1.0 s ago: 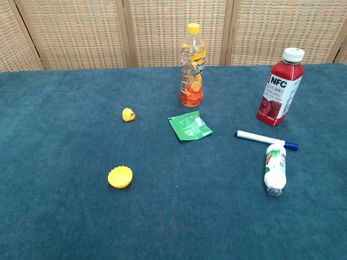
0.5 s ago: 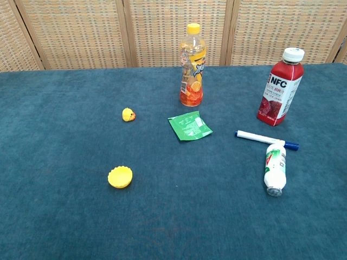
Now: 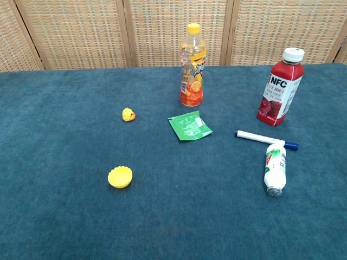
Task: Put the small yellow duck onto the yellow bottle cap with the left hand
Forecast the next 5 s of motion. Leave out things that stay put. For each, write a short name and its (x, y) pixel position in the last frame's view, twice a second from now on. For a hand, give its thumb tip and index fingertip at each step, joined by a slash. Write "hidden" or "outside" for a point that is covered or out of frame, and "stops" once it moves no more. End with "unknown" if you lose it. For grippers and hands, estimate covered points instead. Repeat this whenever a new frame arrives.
left robot hand: outside outside (8, 54)/(0, 11) (48, 95)/(62, 68) (88, 107)/(100, 87) (108, 115)/(117, 98) (117, 119)/(126, 103) (124, 120)/(130, 106) (126, 122)/(131, 110) (125, 118)/(129, 105) (123, 120)/(130, 107)

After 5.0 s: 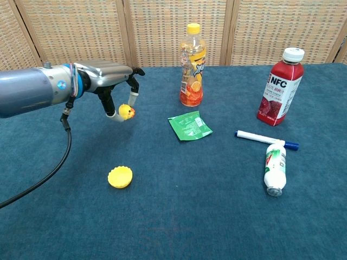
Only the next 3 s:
small yellow duck: (126, 112) (98, 141) (109, 163) (117, 170) (119, 174) stops
left robot hand: (123, 120)/(130, 107) (91, 150)/(104, 134) (102, 172)/(115, 154) (110, 178)/(125, 161) (112, 181)/(132, 159) (111, 169)/(137, 139) (55, 105)/(62, 51)

